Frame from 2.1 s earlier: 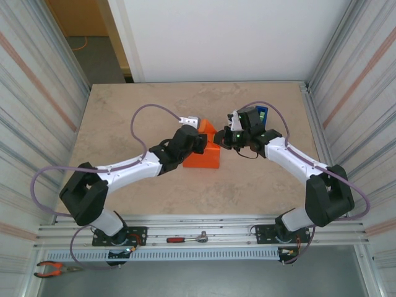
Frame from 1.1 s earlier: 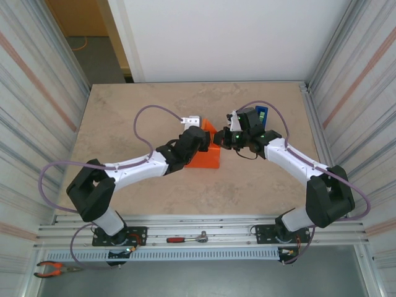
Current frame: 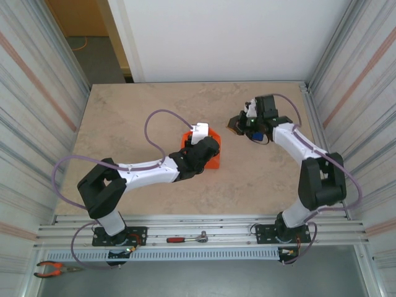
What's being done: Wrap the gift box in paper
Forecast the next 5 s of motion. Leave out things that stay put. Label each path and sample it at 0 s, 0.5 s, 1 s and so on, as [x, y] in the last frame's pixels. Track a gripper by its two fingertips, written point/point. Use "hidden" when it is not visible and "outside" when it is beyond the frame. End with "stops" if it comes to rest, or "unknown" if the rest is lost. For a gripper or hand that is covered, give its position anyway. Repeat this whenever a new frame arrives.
robot's left gripper: [197, 137]/[207, 138] [197, 137]/[207, 138] [197, 137]/[207, 138] [197, 138]/[207, 138] [197, 138]/[207, 138] [197, 137]/[207, 138] [191, 133]/[201, 135] [178, 119]/[186, 119] [195, 123]/[200, 123] [199, 129]/[204, 131] [202, 136]/[206, 138]
robot's right gripper: [227, 126]/[227, 126] [206, 123]/[207, 123] [205, 131]/[205, 132] [206, 131]/[206, 132] [210, 132]/[211, 133] stops

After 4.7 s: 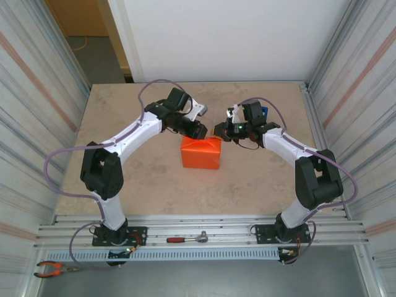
robot's left gripper: [201, 133]/[206, 135] [202, 136]/[206, 139] [199, 138]/[203, 141] [197, 140]/[202, 143] [198, 143]/[202, 148] [197, 142]/[202, 147] [197, 143]/[201, 148] [193, 136]/[197, 139] [199, 146]/[202, 149] [197, 151]/[200, 154] [197, 150]/[200, 154]
robot's right gripper: [211, 134]/[211, 134] [211, 134]/[211, 134] [210, 135]/[211, 135] [210, 135]/[211, 135] [211, 134]/[211, 135] [209, 138]/[209, 139] [206, 147]/[206, 147] [207, 146]/[207, 147] [206, 146]/[207, 147] [207, 146]/[207, 146] [205, 137]/[206, 137]

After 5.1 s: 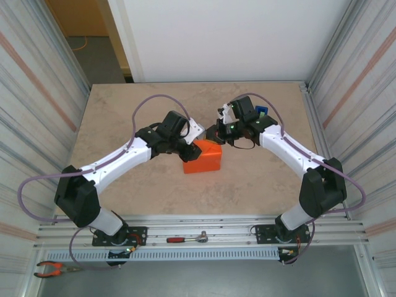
robot's left gripper: [197, 150]/[200, 153] [197, 150]/[200, 154] [198, 146]/[202, 150] [197, 139]/[201, 142] [195, 145]/[199, 148] stops
robot's right gripper: [204, 138]/[204, 138] [204, 149]/[205, 150] [204, 150]/[205, 150] [204, 149]/[205, 150] [204, 149]/[205, 150] [204, 149]/[205, 149] [215, 134]/[215, 135] [257, 110]/[262, 121] [266, 119]/[269, 127] [262, 123]/[264, 129] [261, 123]/[262, 127]

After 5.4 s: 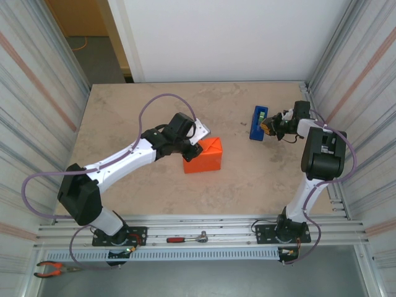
piece of clear tape: [259, 127] [259, 127] [259, 127] [258, 132] [257, 134] [256, 136] [255, 141] [245, 137] [223, 140] [212, 146] [209, 147]
robot's right gripper: [260, 125]/[261, 127] [261, 125]/[261, 125] [261, 124]/[261, 124] [260, 131]/[260, 132] [259, 135]/[259, 136] [259, 137]/[259, 137] [255, 143]/[256, 143] [250, 135]/[250, 135] [221, 136]/[221, 136] [209, 144]/[209, 144] [207, 144]/[207, 144]

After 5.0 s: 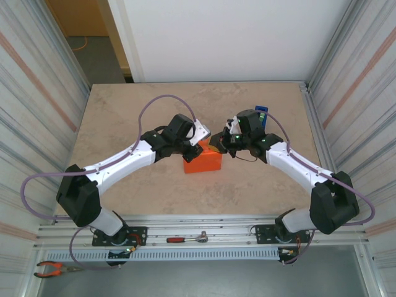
robot's left gripper: [198, 147]/[201, 150] [198, 147]/[201, 150] [198, 147]/[201, 150] [203, 143]/[205, 145] [203, 139]/[205, 140] [202, 143]/[204, 144] [203, 139]/[205, 140] [203, 140]/[205, 142] [199, 142]/[202, 144] [200, 148]/[202, 151] [200, 149]/[202, 151]

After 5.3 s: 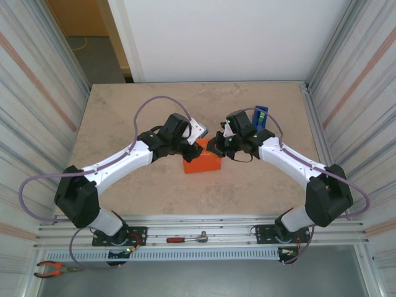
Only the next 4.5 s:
robot's right gripper: [206, 150]/[207, 151] [205, 150]/[207, 151] [204, 150]/[207, 152] [205, 150]/[208, 152] [204, 150]/[208, 153] [205, 150]/[210, 154] [214, 147]/[214, 147] [205, 143]/[206, 143] [205, 143]/[205, 144] [204, 147]/[205, 147]

